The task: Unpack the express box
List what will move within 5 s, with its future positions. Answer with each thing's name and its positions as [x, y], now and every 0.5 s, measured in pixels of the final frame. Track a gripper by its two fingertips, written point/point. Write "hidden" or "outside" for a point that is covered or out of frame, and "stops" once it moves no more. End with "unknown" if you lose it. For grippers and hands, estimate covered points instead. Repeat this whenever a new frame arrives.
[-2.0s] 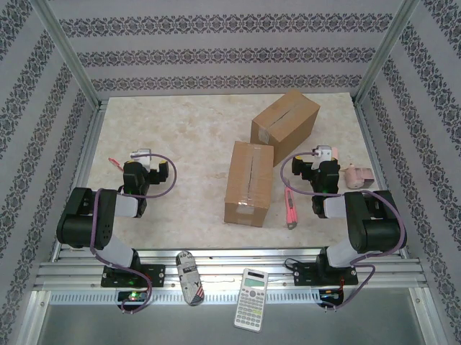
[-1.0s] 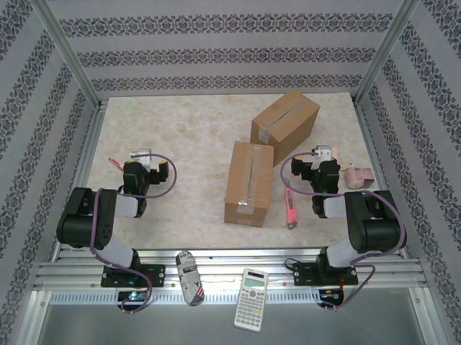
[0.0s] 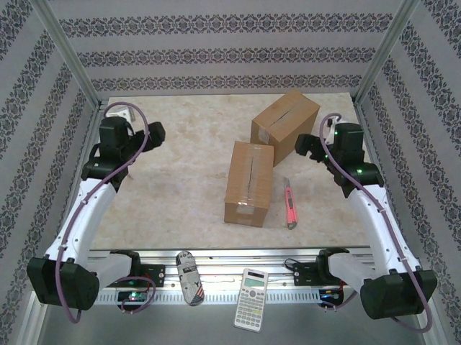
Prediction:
cardboard box with clear tape: [249, 184] [248, 184] [243, 183] [235, 180] [231, 179] stops
pink utility knife: [290, 205] [290, 205] [290, 205] [290, 205] [290, 205] [290, 205] [290, 205] [290, 205] [290, 205] [291, 193] [292, 181]
robot's left gripper: [132, 135]/[158, 128] [190, 169]/[213, 169] [216, 190]/[238, 191] [218, 190]/[240, 190] [209, 188]/[233, 189] [201, 181]/[225, 183] [188, 177]/[214, 177] [181, 180]/[208, 180] [180, 180]/[208, 180] [182, 181]/[210, 182] [200, 177]/[226, 181]
robot's right gripper: [301, 140]/[327, 146] [262, 165]/[284, 172] [242, 162]/[264, 167] [221, 152]/[242, 156] [220, 147]/[241, 151] [250, 142]/[276, 145] [284, 197]/[311, 201] [283, 209]/[303, 213] [286, 211]/[297, 214] [287, 211]/[293, 212] [290, 194]/[295, 195]

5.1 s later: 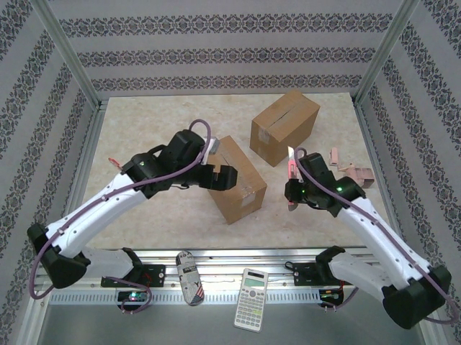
pink utility knife: [292, 179] [272, 178] [260, 176] [256, 169] [253, 161] [251, 152] [248, 146] [245, 141] [244, 139] [248, 134] [252, 128]
robot's left gripper: [209, 174]/[234, 179] [240, 166]/[263, 171] [249, 163]/[268, 166] [260, 164]/[262, 164] [258, 160]/[261, 160] [254, 139]/[255, 140] [247, 135]/[248, 135] [247, 131]/[247, 131] [246, 131]/[247, 131] [246, 129]/[247, 130] [236, 129]/[244, 131]
robot's right gripper: [289, 191]/[295, 191] [270, 193]/[274, 192] [260, 188]/[264, 187] [256, 184]/[259, 183] [249, 185]/[266, 178] [249, 178]/[256, 171] [255, 165]/[255, 160] [250, 159]/[250, 156] [251, 157]/[251, 154] [251, 153]/[251, 152] [255, 149]/[255, 148]

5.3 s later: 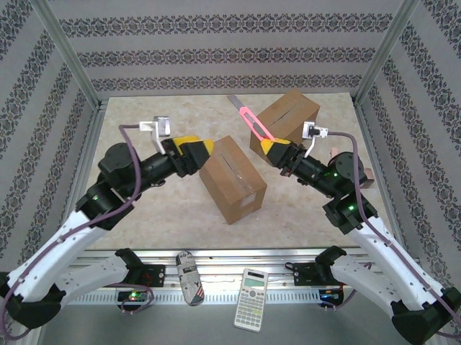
pink utility knife: [254, 124] [250, 130] [243, 133] [239, 132] [238, 134] [237, 139] [237, 142] [236, 142] [234, 144] [235, 149] [233, 150]
robot's left gripper: [199, 139]/[213, 142] [204, 195]/[204, 195] [222, 212]/[222, 212] [231, 209]/[231, 209] [217, 199]/[217, 199] [188, 180]/[207, 170] [196, 172]/[213, 160] [203, 176]/[219, 162] [208, 176]/[220, 165] stops
robot's right gripper: [262, 142]/[264, 141] [260, 144]/[263, 143] [247, 145]/[251, 144] [243, 143]/[246, 142] [247, 143]/[251, 141] [244, 151]/[248, 148] [242, 151]/[246, 149] [241, 151]/[244, 149] [240, 152]/[244, 150] [240, 157]/[243, 155] [236, 157]/[240, 155]

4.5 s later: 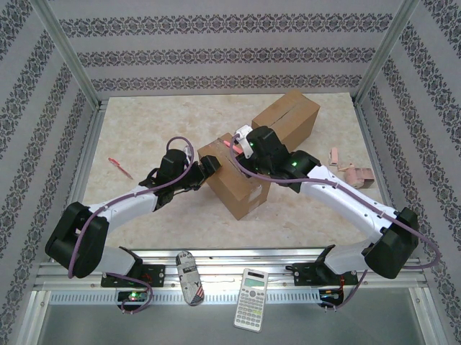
pink utility knife: [235, 149] [233, 150] [230, 150] [230, 150] [231, 151] [232, 152] [232, 154] [235, 159] [239, 166] [243, 173] [252, 182]
robot's right gripper: [239, 157]/[243, 155] [236, 157]/[240, 155] [235, 158]/[238, 156] [234, 159]/[238, 157] [234, 160]/[238, 157] [235, 161]/[238, 159] [237, 163]/[241, 160] [241, 168]/[244, 166] [248, 178]/[252, 176] [255, 187]/[259, 185] [263, 197]/[267, 195]

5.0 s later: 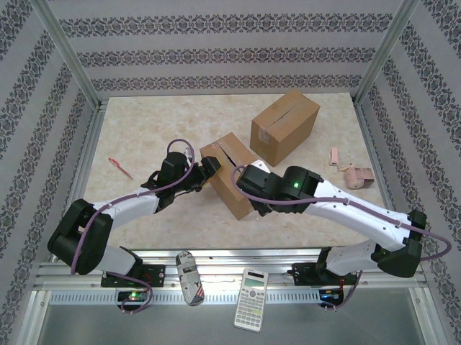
pink utility knife: [252, 182] [265, 189] [283, 187] [298, 172] [274, 180] [275, 175] [277, 169] [280, 167] [291, 175] [298, 170] [270, 143]
robot's left gripper: [210, 177]/[220, 165] [211, 178]/[221, 166] [209, 175]/[221, 163] [183, 152]/[201, 142] [185, 147]/[197, 142] [187, 162]/[199, 157] [172, 164]/[186, 159] [158, 154]/[180, 146] [182, 147]/[203, 144] [188, 154]/[209, 153] [224, 140]/[241, 146]
robot's right gripper: [263, 197]/[267, 194] [274, 204]/[278, 202] [286, 197]/[290, 195] [300, 181]/[305, 181] [290, 187]/[295, 187] [281, 176]/[285, 176] [276, 170]/[280, 170] [296, 173]/[301, 174] [299, 181]/[303, 182] [296, 187]/[299, 188] [268, 156]/[271, 155]

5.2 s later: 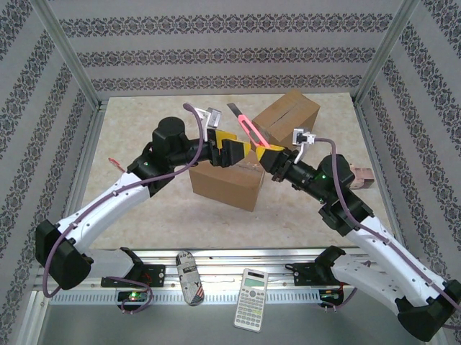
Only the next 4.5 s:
pink utility knife: [251, 131] [249, 127] [247, 126] [246, 126] [246, 129] [247, 136] [248, 136] [251, 134] [254, 133] [273, 159]
robot's left gripper: [236, 137]/[249, 146] [242, 125]/[250, 133] [246, 121]/[251, 126] [246, 118]/[246, 119] [246, 121]/[247, 121] [249, 125]/[250, 125] [249, 124]/[249, 125] [248, 124]/[248, 124] [238, 121]/[246, 123] [190, 132]/[212, 131]
robot's right gripper: [258, 148]/[260, 148] [253, 145]/[255, 144] [251, 145]/[252, 144] [250, 144]/[251, 143] [254, 142]/[258, 141] [244, 147]/[247, 143] [245, 147]/[246, 145] [244, 149]/[245, 148] [246, 145]/[247, 144] [270, 170]/[271, 170]

